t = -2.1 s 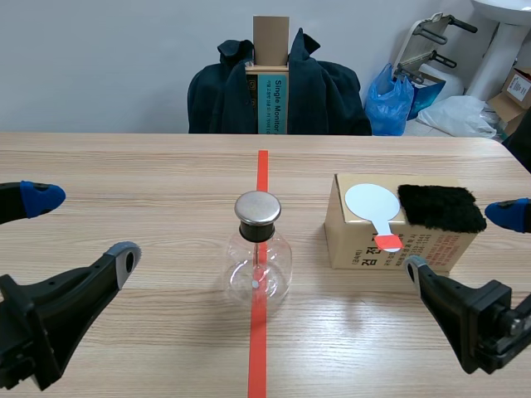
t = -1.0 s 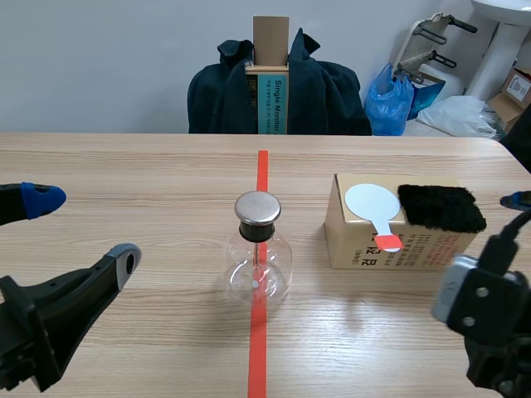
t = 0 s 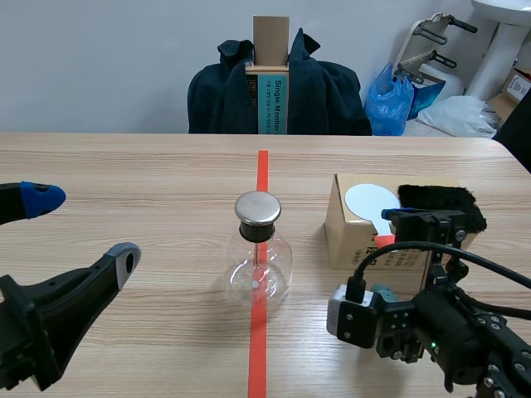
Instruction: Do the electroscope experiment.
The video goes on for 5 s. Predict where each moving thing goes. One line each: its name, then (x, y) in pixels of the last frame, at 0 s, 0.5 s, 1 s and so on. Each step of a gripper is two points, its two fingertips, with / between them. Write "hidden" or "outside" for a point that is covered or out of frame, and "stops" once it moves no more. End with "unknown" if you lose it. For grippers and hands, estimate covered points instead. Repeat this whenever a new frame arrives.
white round paddle with red-taped handle: (376, 213) (376, 213) (376, 205) (413, 147) (521, 10) hidden (475, 12) (375, 145) (346, 160) (317, 174) (291, 194)
robot's left gripper: (55, 198)/(124, 243) (55, 198)/(124, 243) (55, 198)/(124, 243) (92, 224)/(101, 231) (122, 253)/(122, 253) (200, 275)/(200, 275) (204, 275)/(204, 275) (201, 271)/(201, 271) stops
robot's right gripper: (373, 287)/(384, 219) (369, 280)/(378, 216) (376, 228)/(377, 227) (413, 174)/(414, 172) outside outside (477, 46)/(479, 44) (391, 178)/(392, 177) (360, 183)/(360, 182) (335, 203)/(336, 202) (314, 229)/(314, 227)

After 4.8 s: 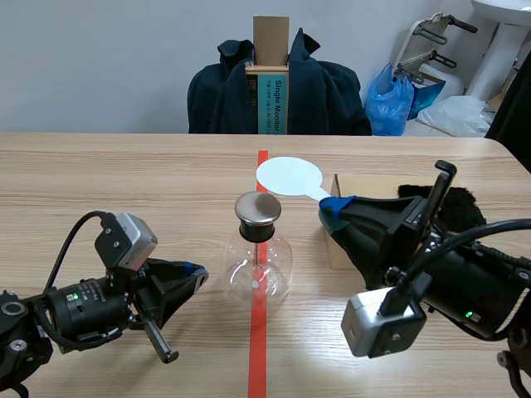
white round paddle with red-taped handle: (299, 182) (280, 211) (289, 203) (289, 202) (289, 200) (289, 199) (282, 205) (337, 169) (407, 121) (504, 47) hidden
robot's left gripper: (201, 271)/(201, 271) (201, 271)/(201, 271) (201, 271)/(201, 271) (201, 271)/(201, 271) (201, 271)/(201, 271) (201, 271)/(201, 271) (201, 271)/(201, 271) (201, 271)/(201, 271) (201, 271)/(201, 271) (201, 271)/(201, 271) (175, 259)/(175, 259)
robot's right gripper: (323, 215)/(323, 214) (310, 242)/(310, 240) (316, 233)/(316, 232) (359, 200)/(359, 199) (344, 209)/(344, 208) (316, 230)/(316, 229) (311, 237)/(311, 236) (317, 230)/(317, 229) (377, 187)/(377, 185) (514, 82)/(516, 81) outside

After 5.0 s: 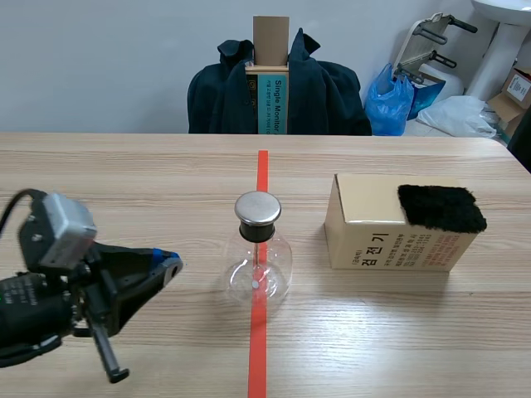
white round paddle with red-taped handle: hidden hidden (468, 181) (464, 192) (456, 210) (454, 221) (459, 219) (462, 214) (448, 213) (464, 212) (427, 213)
robot's left gripper: (175, 259)/(175, 259) (116, 231)/(141, 280) (104, 215)/(148, 294) stops
robot's right gripper: outside outside (499, 182)/(500, 181) (472, 241)/(472, 240) (463, 250)/(463, 249) (451, 260)/(451, 258) (453, 250)/(454, 249) (469, 243)/(470, 242) (446, 245)/(447, 244) (445, 245)/(446, 244) (464, 239)/(465, 238)

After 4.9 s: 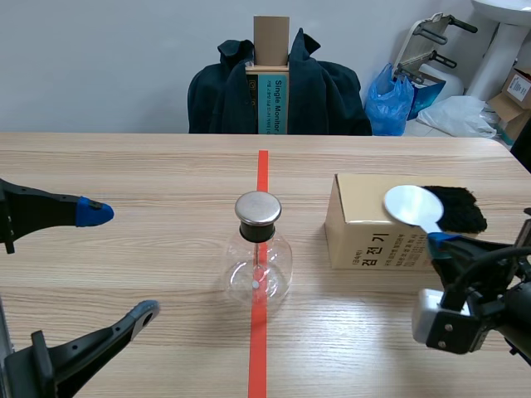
white round paddle with red-taped handle: (419, 213) (458, 211) (430, 213) (441, 211) (499, 223) hidden hidden hidden (382, 55) (325, 154) (312, 182)
robot's left gripper: (104, 215)/(148, 294) (104, 215)/(148, 294) (104, 215)/(148, 294) (104, 215)/(148, 294) (104, 221)/(147, 300) (104, 221)/(147, 300) (136, 285)/(136, 285) (189, 278)/(189, 278) (198, 276)/(198, 276) stops
robot's right gripper: (431, 244)/(432, 243) (464, 239)/(465, 238) (439, 245)/(439, 243) (451, 242)/(451, 241) (509, 249)/(510, 248) outside outside outside (371, 95)/(371, 93) (342, 194)/(342, 193) (330, 212)/(330, 210)

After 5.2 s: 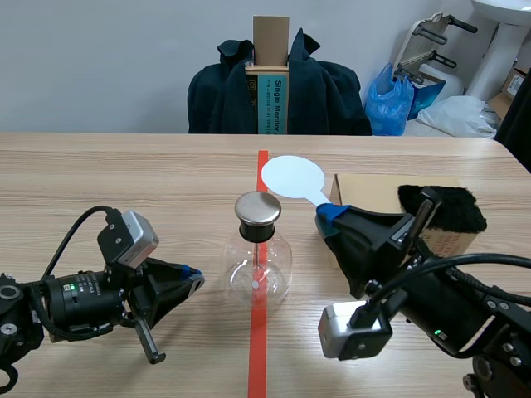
white round paddle with red-taped handle: (301, 184) (271, 206) (270, 208) (298, 193) (326, 179) (296, 191) (272, 207) (275, 205) (340, 173) (319, 180) (297, 187)
robot's right gripper: (320, 219)/(320, 218) (299, 240)/(299, 238) (300, 240)/(300, 239) (341, 207)/(341, 206) (353, 201)/(354, 200) (317, 223)/(317, 222) (299, 241)/(300, 240) (301, 239)/(301, 237) (352, 202)/(352, 201) (355, 203)/(355, 201) (314, 215)/(314, 214)

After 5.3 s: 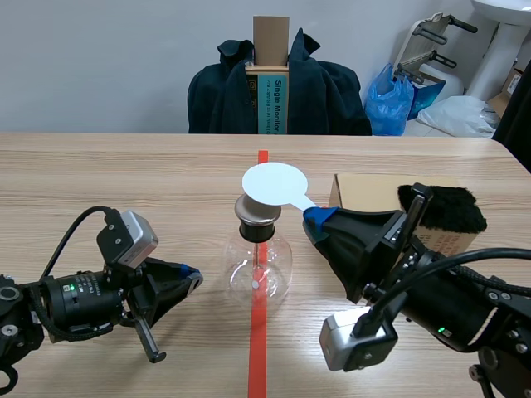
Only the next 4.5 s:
white round paddle with red-taped handle: (285, 191) (282, 193) (281, 193) (281, 193) (300, 182) (361, 163) (340, 169) (286, 193) (272, 203) (315, 176)
robot's right gripper: (309, 224)/(309, 223) (306, 226)/(307, 225) (306, 226)/(307, 225) (306, 226)/(307, 225) (321, 213)/(321, 212) (391, 182)/(391, 180) (353, 194)/(353, 193) (307, 229)/(307, 228) (300, 239)/(300, 238) (333, 206)/(333, 204)

